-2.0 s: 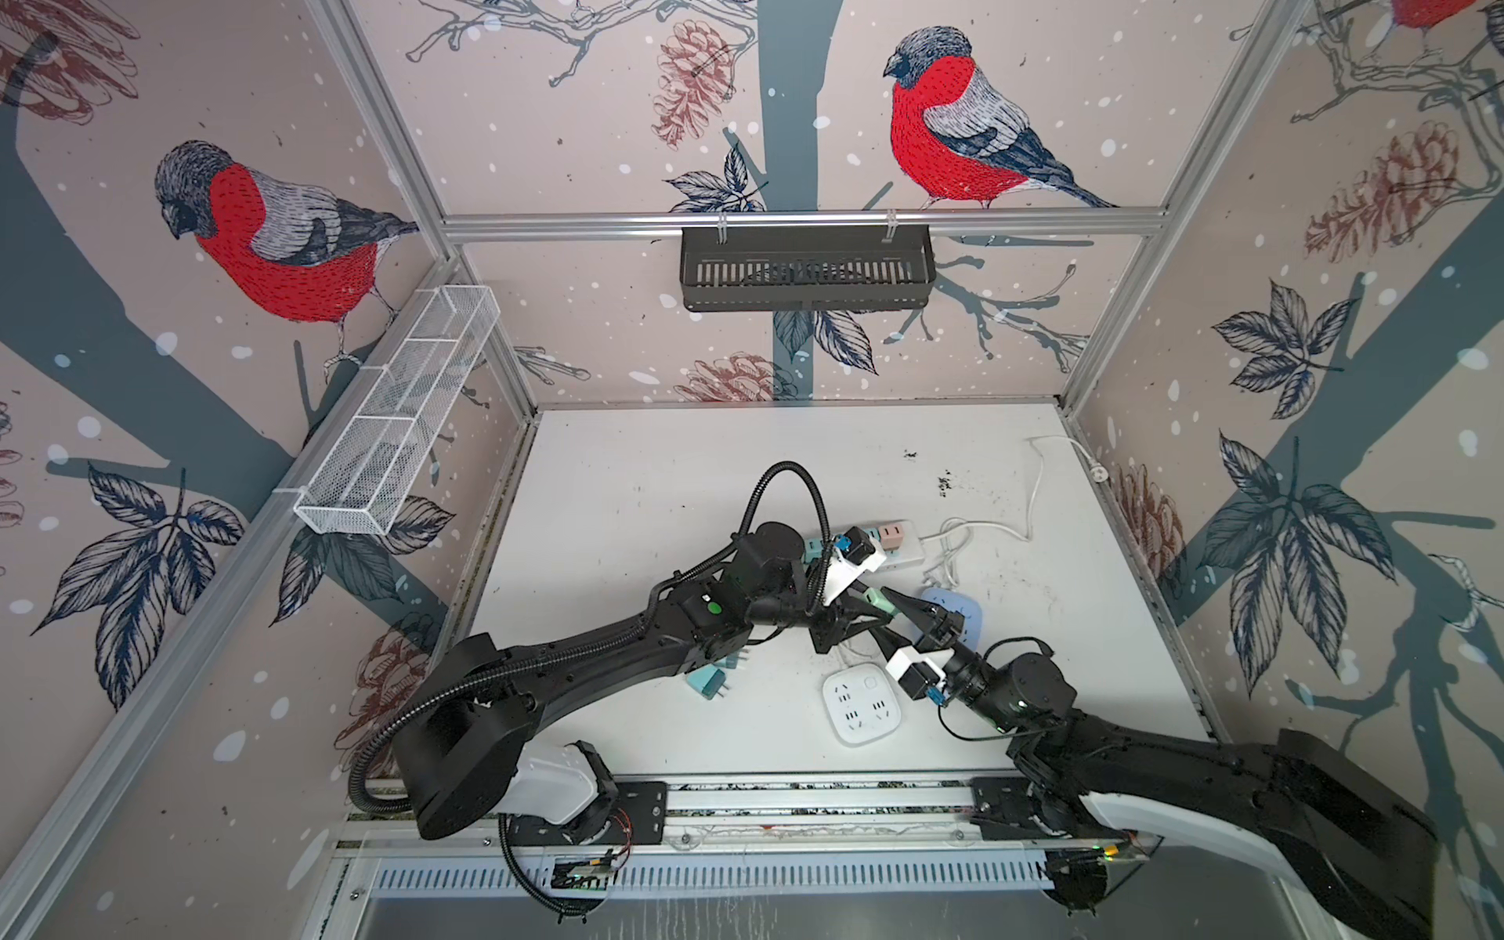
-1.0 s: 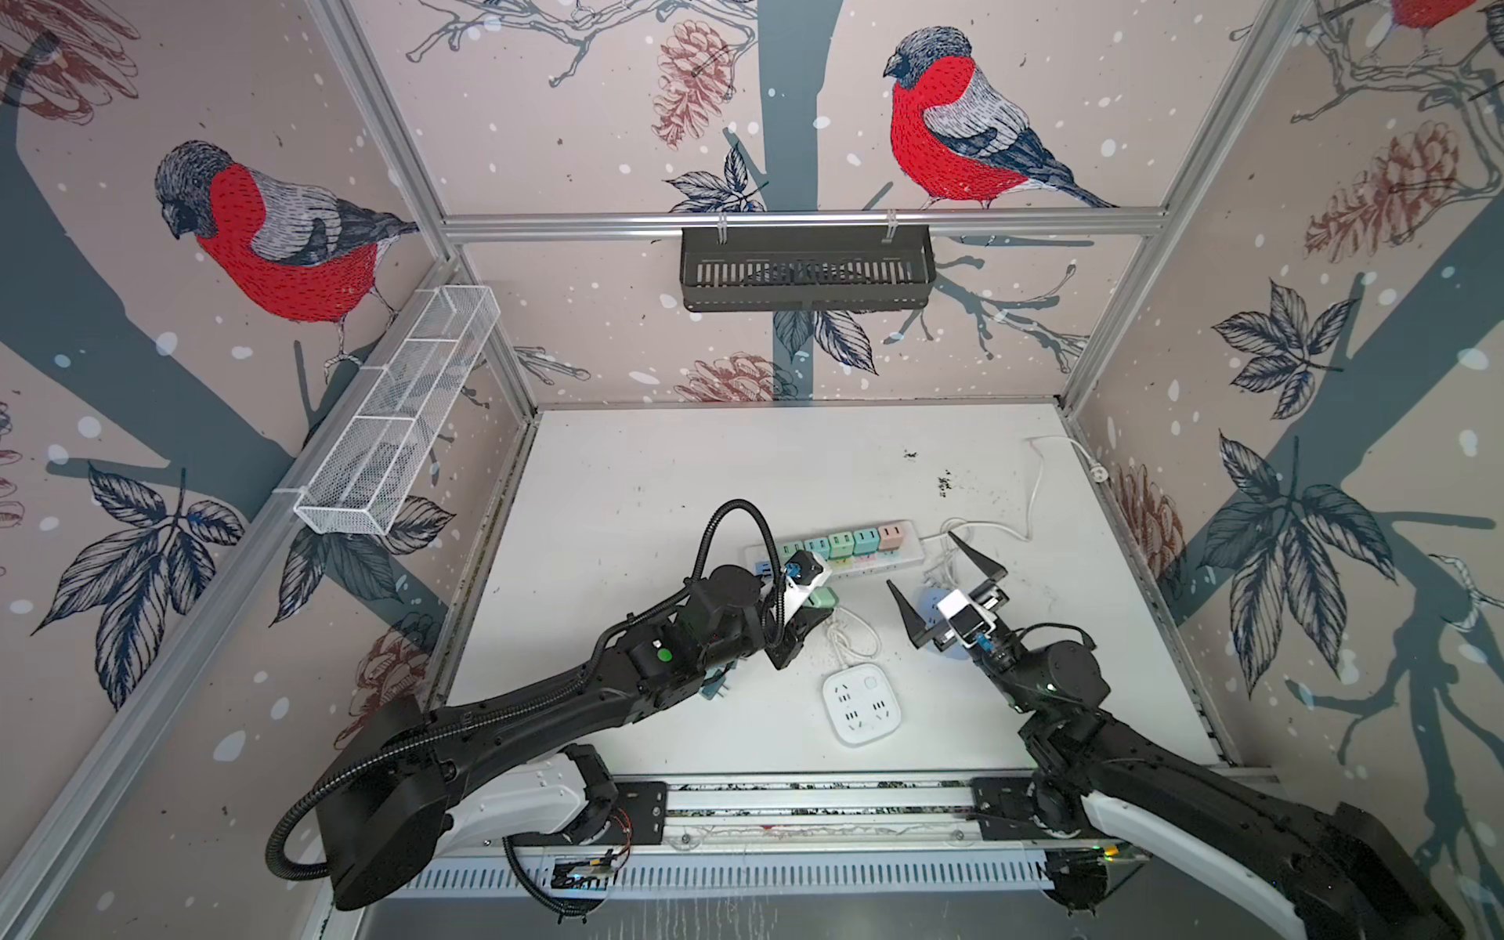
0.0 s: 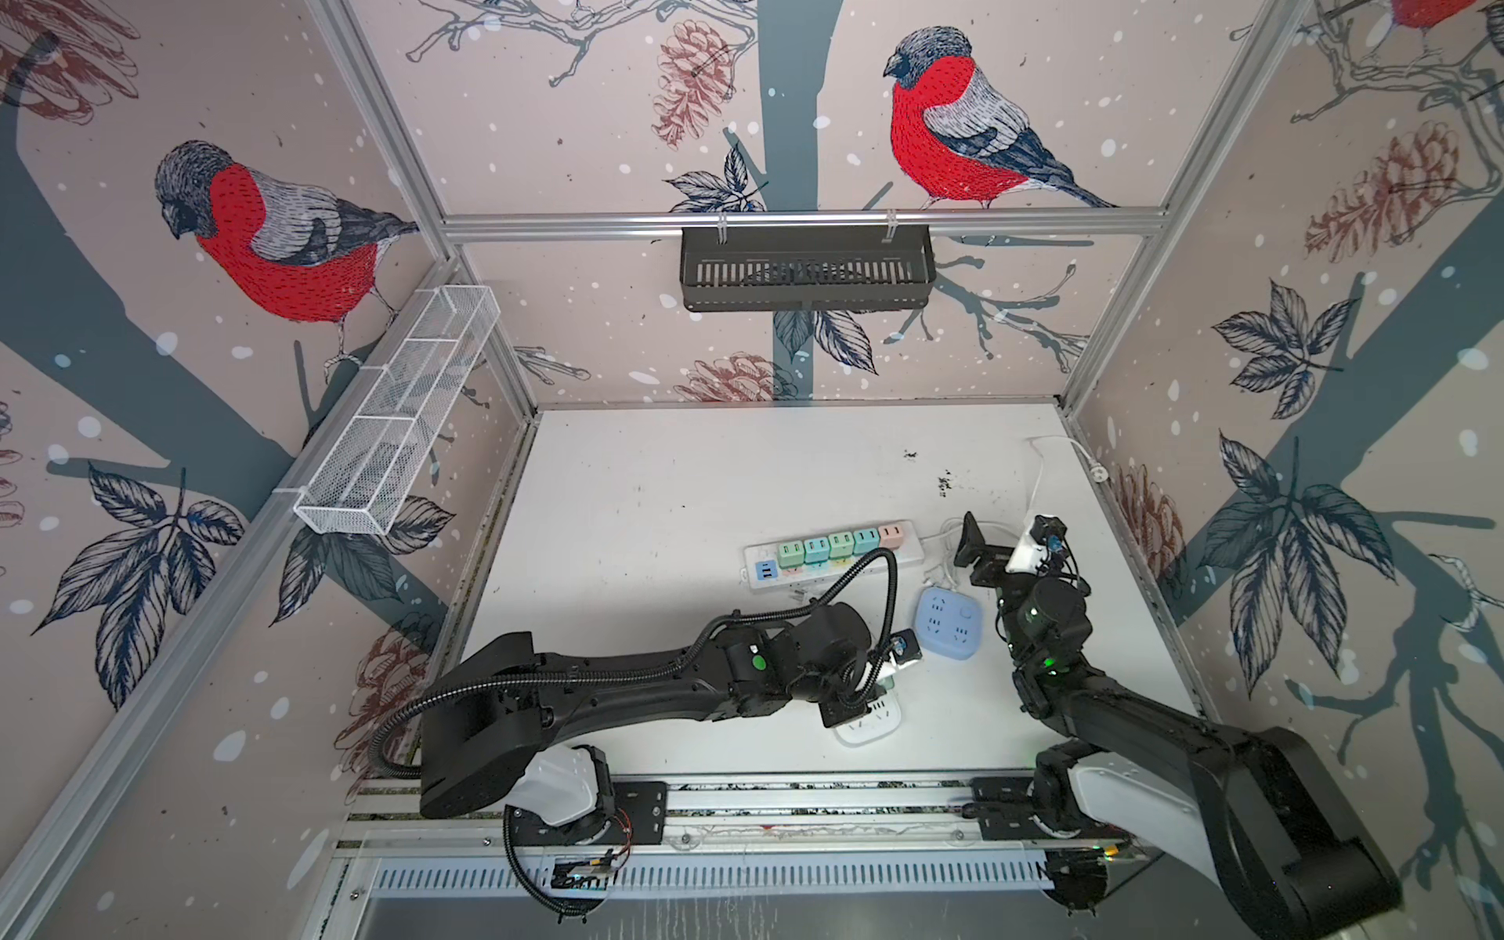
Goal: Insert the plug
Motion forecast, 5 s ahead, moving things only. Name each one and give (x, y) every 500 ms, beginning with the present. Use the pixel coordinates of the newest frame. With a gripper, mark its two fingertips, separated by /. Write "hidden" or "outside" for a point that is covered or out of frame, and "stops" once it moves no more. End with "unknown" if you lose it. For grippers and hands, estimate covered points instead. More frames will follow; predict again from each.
robot's left gripper: (877, 673)/(883, 694) (875, 692)/(881, 712) (876, 693)/(882, 713) (878, 687)/(885, 707) (872, 681)/(880, 700) (885, 678)/(893, 697) (894, 680)/(902, 698) (885, 670)/(901, 705) (827, 624)/(861, 688) (707, 567)/(770, 596) (650, 568)/(711, 567)
robot's right gripper: (969, 514)/(1030, 522) (981, 512)/(1043, 525) (981, 510)/(1043, 523) (980, 508)/(1042, 521) (980, 507)/(1042, 520) (981, 506)/(1042, 520) (981, 507)/(1042, 521) (983, 506)/(1045, 521) (996, 481)/(1054, 506) (1010, 484)/(1056, 518) (871, 485)/(915, 478)

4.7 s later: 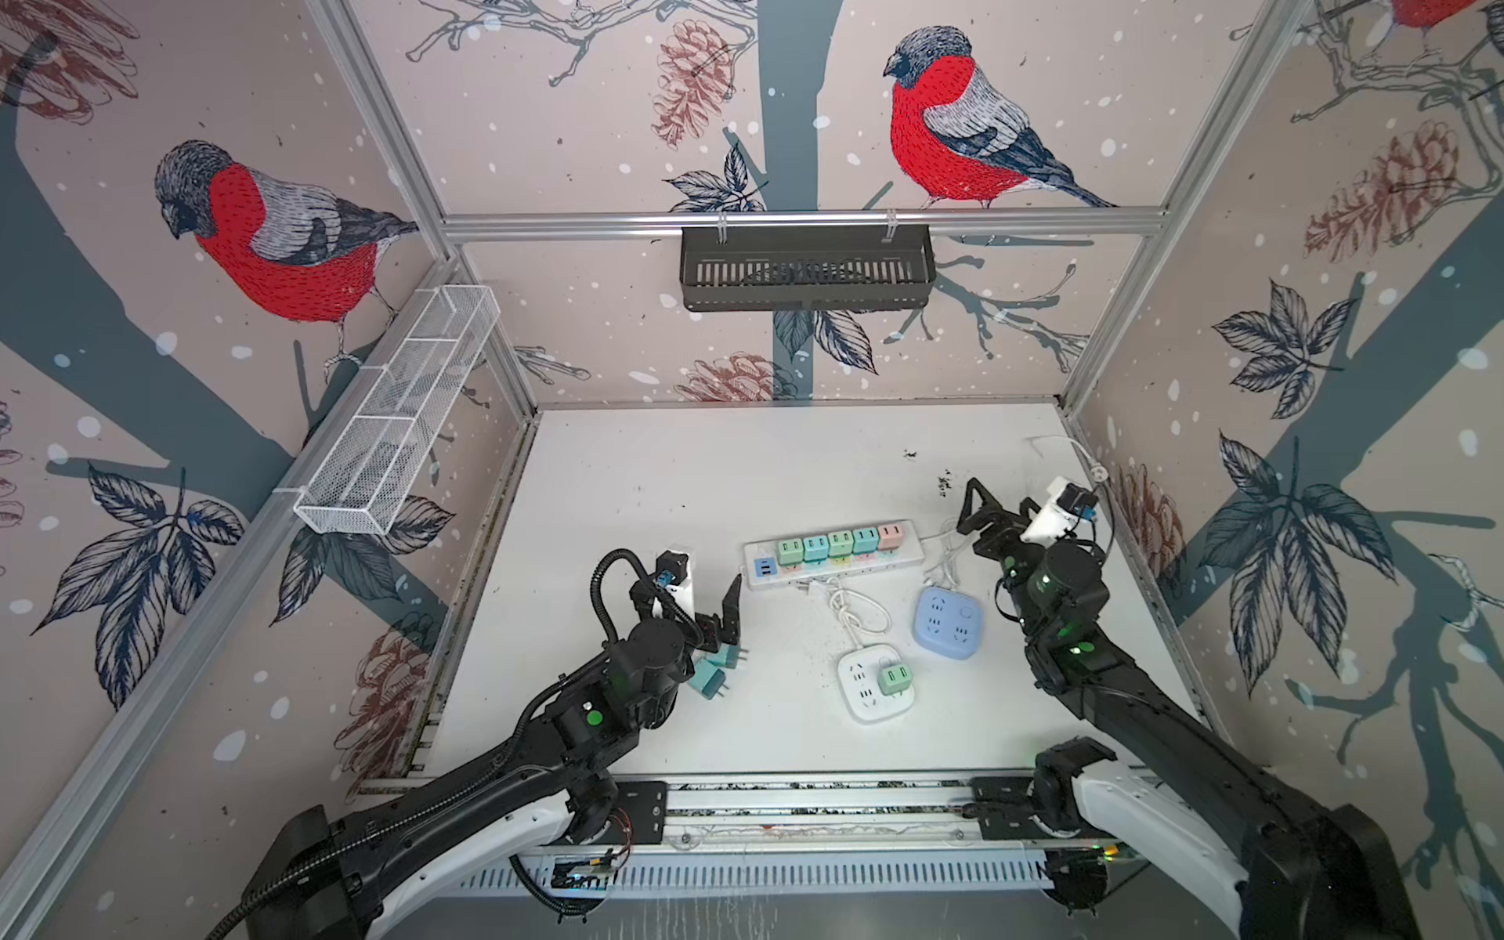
teal plug: (721, 651) (721, 651) (721, 651) (721, 651) (720, 651) (711, 648) (709, 639) (731, 629) (789, 578) (833, 540) (897, 541)
robot's left gripper: (674, 565)/(738, 577) (655, 570)/(714, 567) (656, 567)/(714, 563) (654, 566)/(713, 562) (655, 565)/(714, 562) (659, 564)/(717, 562) (660, 564)/(718, 562) (662, 564)/(720, 562) (669, 562)/(726, 564) (696, 558)/(744, 572) (753, 571)/(789, 604)
robot's right gripper: (971, 481)/(1021, 499) (809, 523)/(847, 499) (762, 632)/(788, 600) (736, 667)/(754, 638) (725, 674)/(741, 647) (717, 668)/(738, 636) (704, 659)/(721, 633) (727, 663)/(742, 642) (785, 591)/(805, 577) (843, 556)/(867, 541) (886, 553)/(911, 538)

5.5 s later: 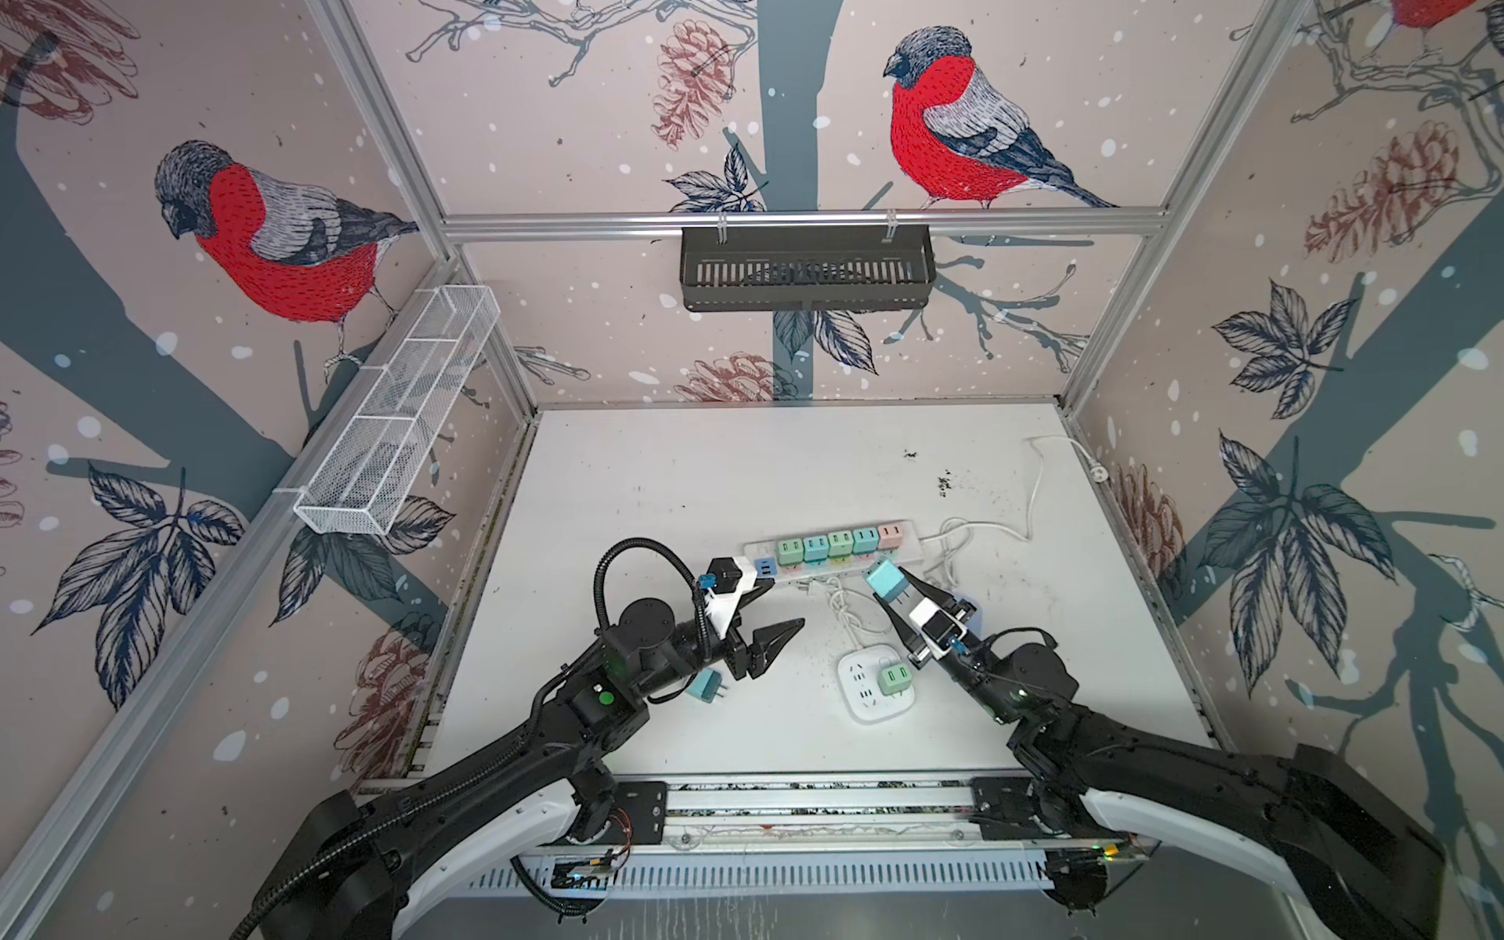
teal plug: (884, 576) (869, 611) (862, 621) (849, 627) (834, 632) (837, 625) (823, 618) (828, 616) (832, 613) hidden hidden
robot's left gripper: (775, 583)/(803, 622) (806, 595)/(828, 637) (832, 610)/(849, 653) (836, 616)/(851, 661) (839, 621)/(851, 655) (845, 623)/(852, 639) (828, 612)/(837, 628) (825, 610)/(836, 627) (840, 630)/(851, 646) (861, 688)/(872, 706) (869, 682)/(879, 700)
robot's right gripper: (876, 593)/(897, 571) (864, 623)/(881, 597) (857, 633)/(873, 606) (844, 643)/(858, 615) (833, 649)/(844, 621) (833, 645)/(846, 617) (847, 642)/(887, 582) (894, 580)/(953, 535) (962, 519)/(1026, 517) (977, 516)/(1039, 526) (973, 510)/(1034, 518)

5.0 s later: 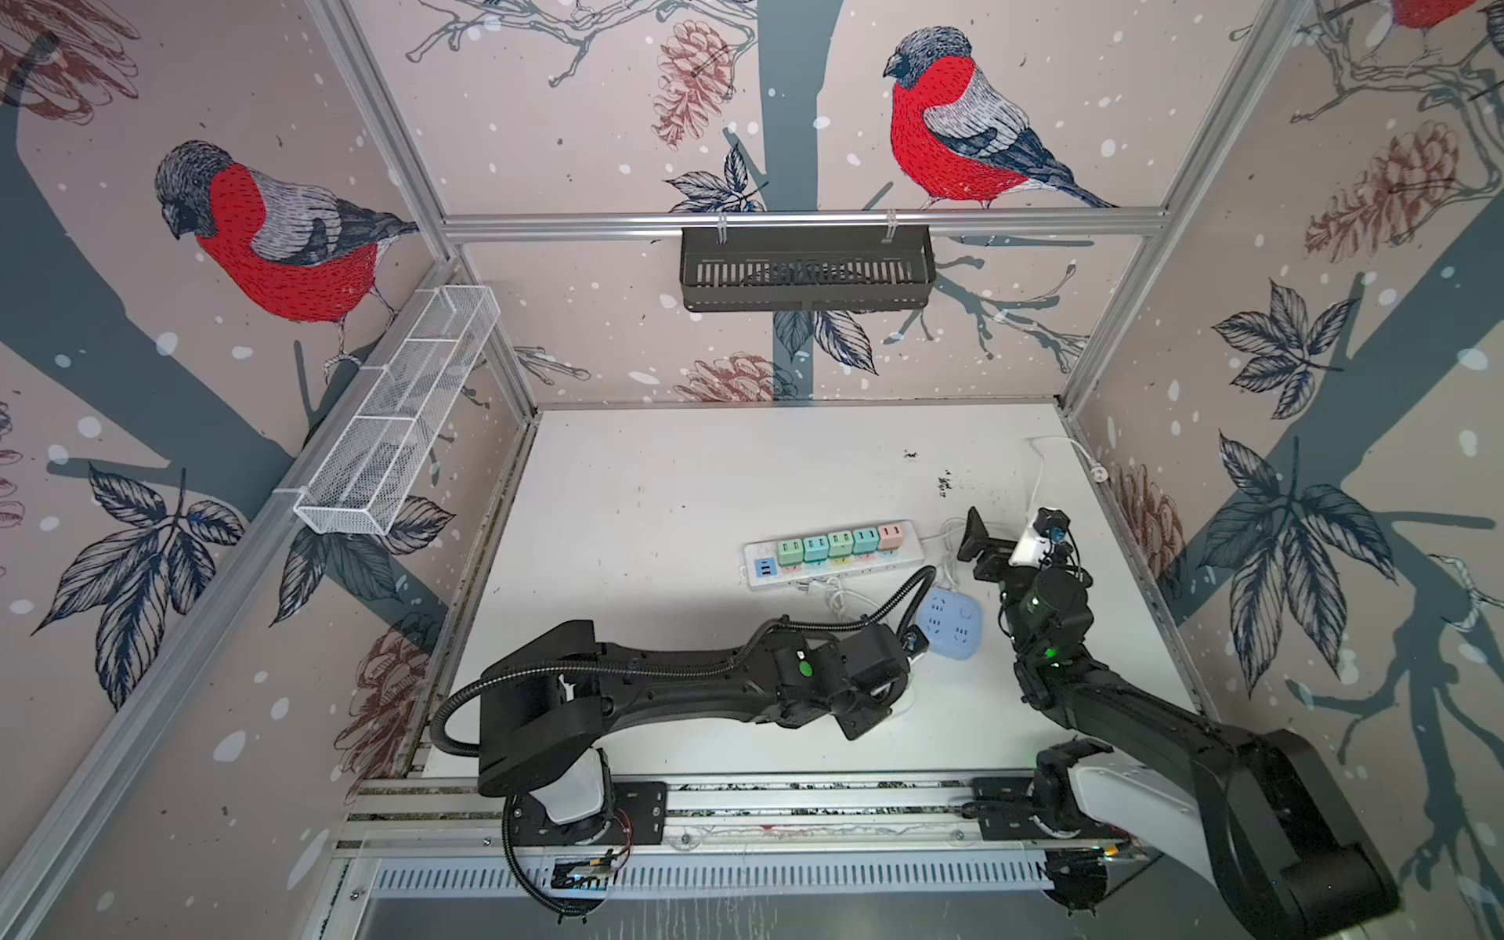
robot's left gripper: (869, 682)/(880, 700) (865, 675)/(876, 692) (865, 681)/(875, 699) (869, 681)/(878, 700) (871, 684)/(881, 702) (872, 684)/(881, 702) (862, 675)/(883, 720) (792, 593)/(828, 633) (834, 616)/(836, 618) (769, 579)/(776, 584) (775, 577)/(785, 583)
robot's right gripper: (973, 510)/(1034, 518) (968, 509)/(1029, 516) (967, 509)/(1028, 515) (967, 509)/(1028, 515) (967, 508)/(1028, 515) (967, 508)/(1028, 514) (972, 506)/(1032, 514) (970, 490)/(1012, 514) (938, 500)/(978, 519) (918, 630)/(938, 633) (914, 666)/(931, 670)

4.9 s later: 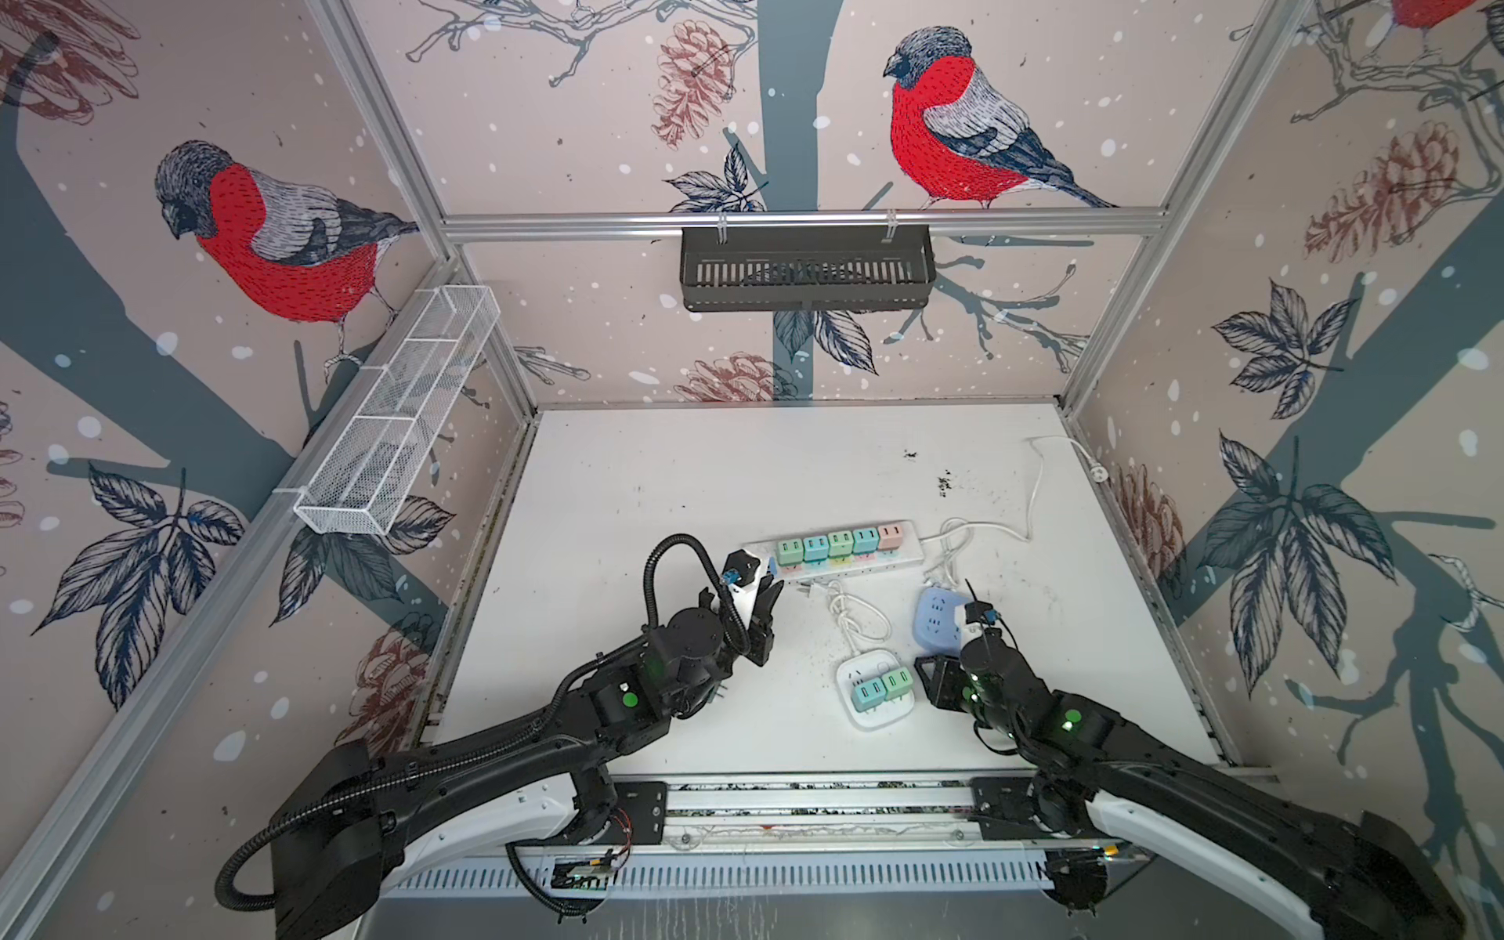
green plug: (898, 681) (877, 691) (825, 705) (804, 700) stops
teal plug: (869, 693) (846, 696) (792, 700) (775, 710) stops
white square socket: (874, 689) (855, 693) (808, 703) (787, 705) stops
blue square socket: (947, 620) (947, 620) (947, 620) (947, 620) (947, 620) (947, 620) (947, 621) (949, 622) (949, 642) (920, 678) (886, 692)
robot's right gripper: (916, 663)/(934, 666) (883, 665)/(905, 667) (840, 671)/(864, 671) (794, 652)/(815, 650) (832, 621)/(865, 620) (947, 554)/(1002, 574) (931, 571)/(978, 582) (930, 574)/(969, 582) (935, 590)/(958, 594) (905, 638)/(927, 639) (845, 641)/(866, 637)

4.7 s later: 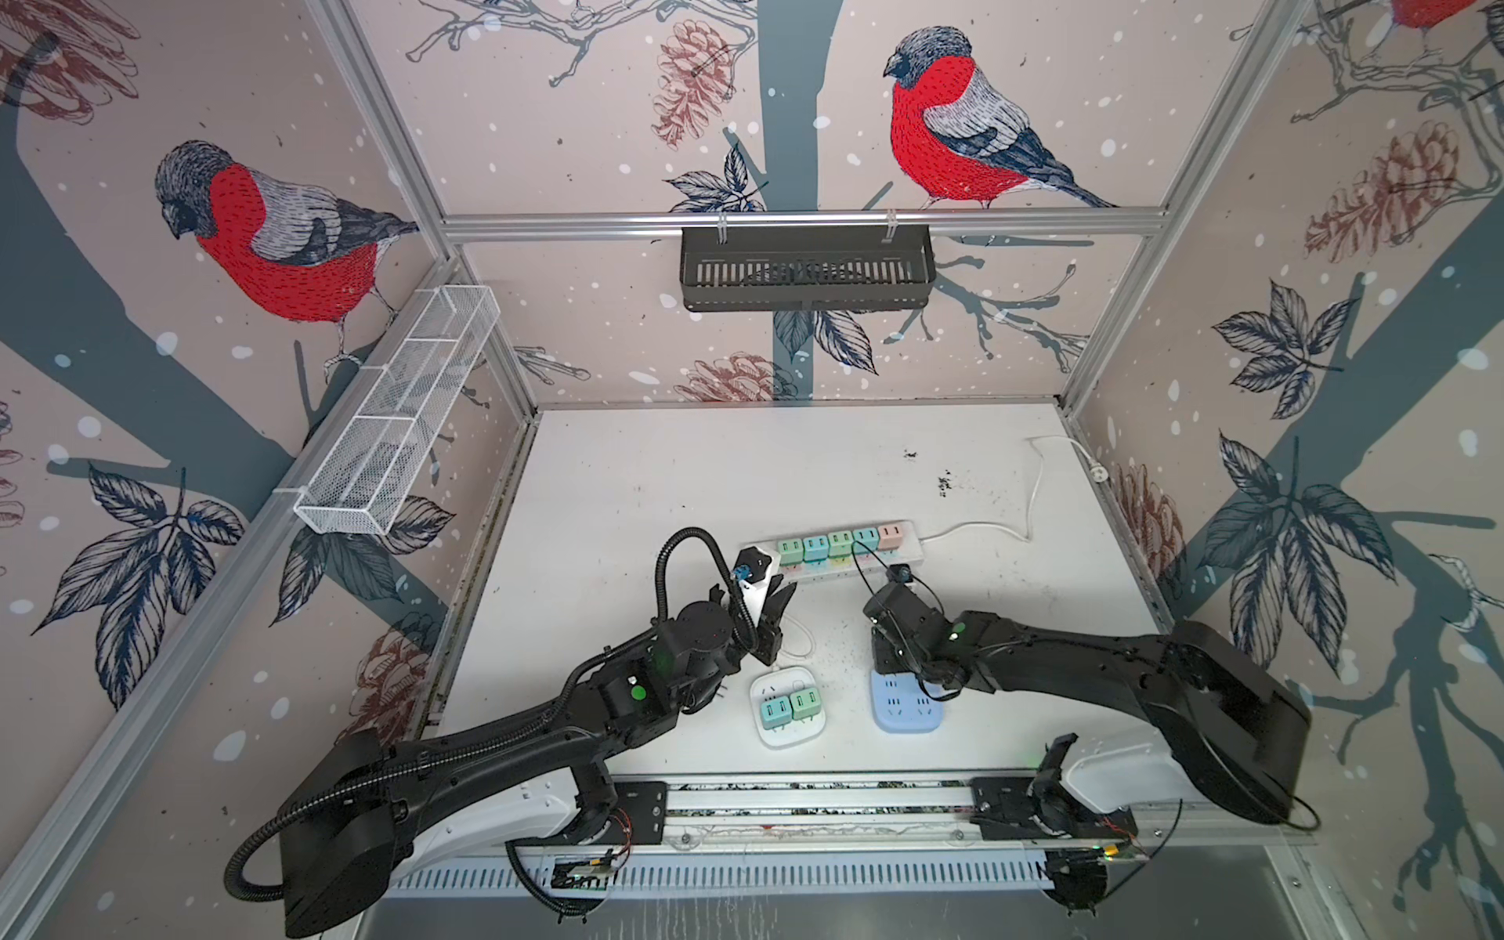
blue square socket: (905, 693) (873, 691) (867, 695) (867, 696) hidden (867, 696) stops
robot's left gripper: (782, 577)/(794, 585) (766, 572)/(786, 583) (716, 559)/(748, 564) (666, 562)/(710, 552) (632, 588)/(668, 563) (624, 605)/(658, 572) (614, 621)/(649, 580) (609, 627)/(643, 582) (605, 626)/(640, 578) (604, 606)/(641, 561) (659, 569)/(704, 552)
robot's right gripper: (876, 645)/(898, 643) (834, 638)/(855, 633) (828, 640)/(863, 631) (784, 649)/(819, 629) (705, 680)/(735, 649) (691, 694)/(718, 661) (694, 698)/(721, 664) (690, 699)/(715, 666) (693, 694)/(710, 672) (721, 650)/(741, 629) (792, 561)/(818, 547)

